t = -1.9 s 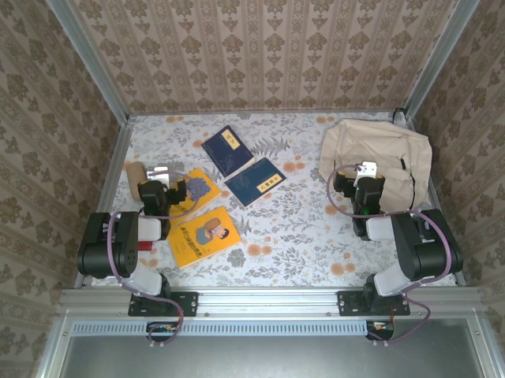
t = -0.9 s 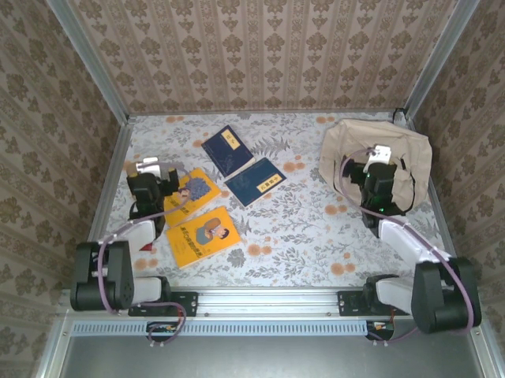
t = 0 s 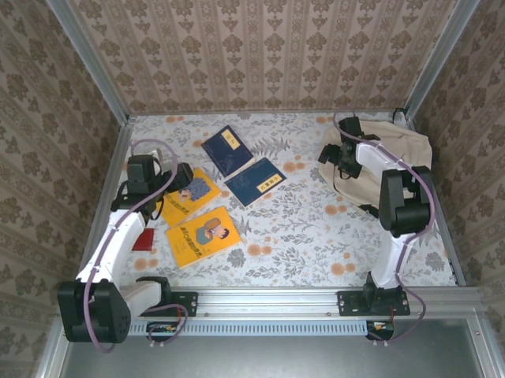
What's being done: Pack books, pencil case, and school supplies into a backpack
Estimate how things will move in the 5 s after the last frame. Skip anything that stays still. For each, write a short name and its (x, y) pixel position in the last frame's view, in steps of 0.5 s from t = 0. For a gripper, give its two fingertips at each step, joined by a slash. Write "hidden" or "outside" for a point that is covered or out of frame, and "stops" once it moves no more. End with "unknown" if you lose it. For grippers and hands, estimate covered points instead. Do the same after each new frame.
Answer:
beige backpack: (376, 167) (342, 178) (320, 190) (316, 190) (316, 190) (296, 184) (292, 185) stops
yellow book with purple illustration: (187, 197) (187, 197) (185, 197) (185, 197) (185, 197) (170, 199) stops
navy book with short label: (227, 150) (227, 150) (226, 150) (226, 150) (226, 150) (210, 142) stops
blue book with long label: (255, 182) (255, 182) (243, 185) (243, 185) (243, 185) (226, 177) stops
robot's left gripper: (161, 178)/(186, 168) (168, 182)/(193, 173) (176, 185)/(201, 177) (229, 179)/(247, 176) (289, 198)/(300, 199) (257, 196)/(268, 196) (264, 191)/(278, 193) (311, 204)/(320, 207) (312, 208)/(321, 210) (315, 207)/(320, 208) (319, 202)/(324, 203)
robot's right gripper: (326, 159)/(347, 168) (280, 177)/(302, 182) (261, 186)/(284, 190) (338, 189)/(360, 200) (338, 202)/(357, 212) (299, 208)/(317, 216) (324, 184)/(339, 195) (343, 193)/(355, 205) (340, 198)/(351, 209) (337, 203)/(344, 210) (330, 210)/(335, 216)

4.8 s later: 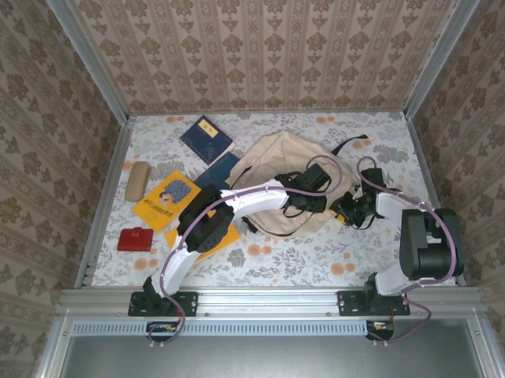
beige backpack: (290, 184) (290, 184) (290, 184) (290, 183) (290, 181) (293, 176) (293, 176) (293, 176) (293, 176) (296, 176) (302, 175)
robot's left gripper: (319, 204)/(324, 204) (318, 202)/(323, 203) (320, 203)/(321, 203) (307, 207)/(307, 207) (289, 217)/(289, 217) (274, 213)/(274, 213) (281, 211)/(281, 211) (281, 211)/(281, 211) (281, 211)/(281, 211) (279, 210)/(279, 210) (257, 196)/(257, 196)
robot's right gripper: (331, 209)/(337, 215) (329, 210)/(335, 216) (332, 211)/(334, 213) (334, 208)/(335, 209) (337, 207)/(337, 208) (339, 196)/(341, 199) (329, 203)/(339, 215) (311, 211)/(316, 218) (313, 212)/(319, 220) (321, 212)/(322, 213) (337, 208)/(337, 209)

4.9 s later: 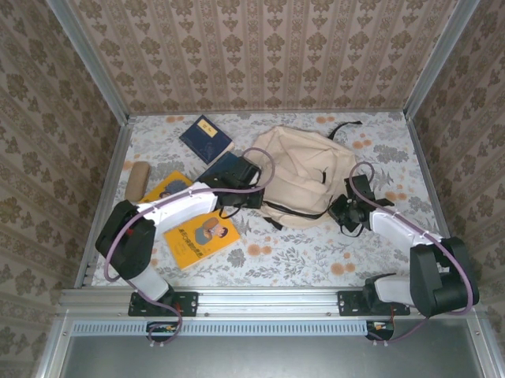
robot's left gripper: (260, 197)/(260, 197) (271, 198)/(271, 198) (284, 202)/(284, 202) (284, 202)/(284, 202) (281, 202)/(281, 202) (263, 189)/(263, 189) (264, 187)/(264, 187) (232, 181)/(247, 180) (213, 202)/(226, 197) (217, 200)/(230, 194) (245, 204)/(255, 200)
robot's right gripper: (332, 211)/(333, 212) (349, 195)/(351, 197) (339, 193)/(356, 207) (312, 198)/(322, 219) (315, 202)/(318, 209) (331, 207)/(333, 211) (335, 206)/(346, 217) (300, 196)/(319, 197) (253, 199)/(266, 193) (259, 187)/(260, 186) (275, 180)/(275, 179)

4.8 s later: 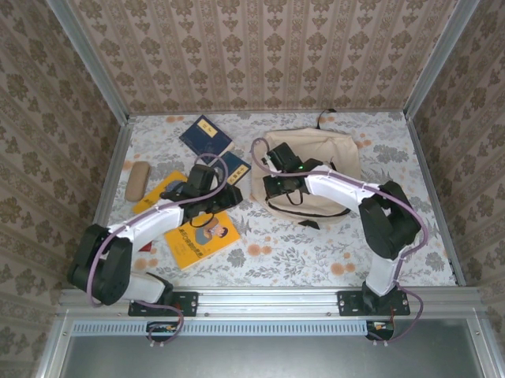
robot's left gripper: (230, 200)/(241, 195) (262, 205)/(272, 200) (271, 198)/(277, 194) (273, 198)/(274, 198) (270, 204)/(270, 204) (260, 205)/(263, 203) (257, 203)/(263, 199) (260, 210)/(268, 205) (267, 209)/(274, 204) (269, 209)/(270, 208) (263, 214)/(264, 213)
robot's right gripper: (269, 184)/(269, 184) (276, 181)/(277, 180) (278, 179)/(279, 179) (280, 180)/(281, 180) (284, 189)/(284, 189) (279, 193)/(280, 193) (277, 194)/(277, 194) (265, 191)/(265, 191) (262, 189)/(263, 189) (260, 183)/(261, 183) (264, 163)/(264, 163)

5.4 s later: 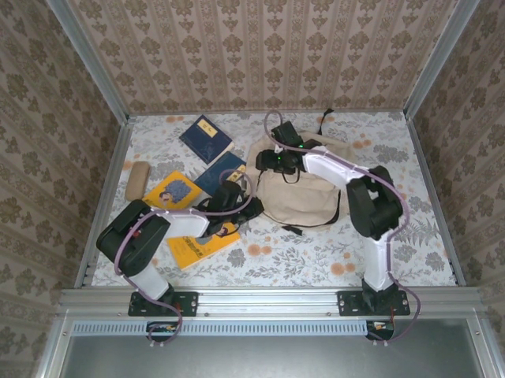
yellow book with crouching boy: (202, 237) (202, 237) (202, 237) (203, 236) (218, 233) (239, 229) (239, 229) (238, 229) (238, 228) (240, 225) (237, 214)
robot's left gripper: (262, 207)/(264, 205) (248, 193)/(260, 187) (189, 207)/(210, 194) (157, 216)/(178, 198) (161, 216)/(182, 199) (187, 225)/(207, 212) (207, 232)/(219, 223) (214, 236)/(225, 228) (218, 234)/(228, 227) (224, 227)/(230, 220) (227, 222)/(230, 219)
robot's right gripper: (260, 162)/(277, 164) (286, 190)/(305, 191) (239, 225)/(253, 220) (199, 246)/(209, 242) (228, 225)/(239, 221) (240, 217)/(256, 215) (248, 222)/(262, 219) (247, 225)/(260, 223) (246, 226)/(257, 224) (248, 225)/(259, 224) (244, 225)/(255, 224)

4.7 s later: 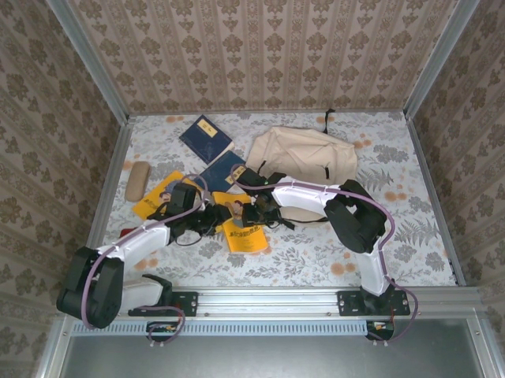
yellow book with crouching boy: (240, 223) (235, 208) (246, 185) (259, 168) (260, 160) (262, 153) (269, 148) (260, 149) (230, 158) (215, 165) (211, 172)
robot's left gripper: (229, 222)/(234, 216) (225, 218)/(227, 216) (233, 187)/(235, 185) (248, 164)/(250, 162) (243, 159)/(245, 157) (244, 163)/(251, 153) (258, 165)/(263, 156) (256, 159)/(257, 156) (229, 170)/(230, 167) (201, 177)/(202, 174) (200, 180)/(202, 178)
robot's right gripper: (246, 225)/(257, 224) (243, 222)/(257, 221) (252, 179)/(269, 185) (258, 159)/(265, 168) (265, 157)/(268, 163) (271, 156)/(272, 158) (279, 146)/(280, 149) (277, 151)/(277, 154) (287, 176)/(304, 185) (273, 206)/(293, 199) (278, 209)/(297, 201)

